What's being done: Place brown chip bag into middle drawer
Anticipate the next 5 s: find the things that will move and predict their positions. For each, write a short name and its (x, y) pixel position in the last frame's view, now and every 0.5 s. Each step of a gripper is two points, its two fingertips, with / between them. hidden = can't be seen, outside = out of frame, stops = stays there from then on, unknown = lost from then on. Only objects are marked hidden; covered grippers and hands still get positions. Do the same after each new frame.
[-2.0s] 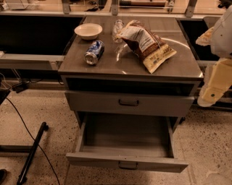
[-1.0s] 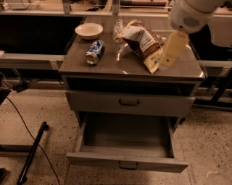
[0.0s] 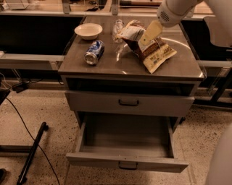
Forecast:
brown chip bag: (146, 45) (144, 46) (140, 49) (137, 48) (133, 46) (134, 51) stops
robot gripper with yellow fingers: (141, 44)/(158, 21) (138, 52)/(154, 29) (131, 58)/(144, 40) (132, 56)/(140, 44) (135, 51)/(140, 43) (159, 50)/(160, 46) (169, 64)/(171, 60) (159, 64)/(167, 49) (149, 65)/(163, 38) (143, 62)/(155, 40) (137, 59)/(146, 41)

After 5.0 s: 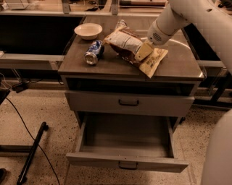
brown chip bag: (134, 50) (134, 47) (133, 46) (141, 48) (141, 72) (139, 96) (137, 99) (137, 119) (136, 129) (136, 133) (137, 134)
robot gripper with yellow fingers: (137, 59)/(146, 41) (137, 55)/(143, 43) (141, 51)/(145, 43) (151, 52)/(154, 44) (152, 74)/(154, 66) (150, 97)/(152, 86) (148, 100)/(150, 89) (147, 120)/(148, 111) (145, 131)/(146, 123) (144, 136)/(146, 127) (144, 136)/(146, 128)

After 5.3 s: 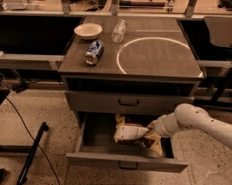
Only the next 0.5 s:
brown chip bag: (137, 134) (136, 139)
robot gripper with yellow fingers: (145, 136)/(146, 129) (147, 146)/(149, 120)

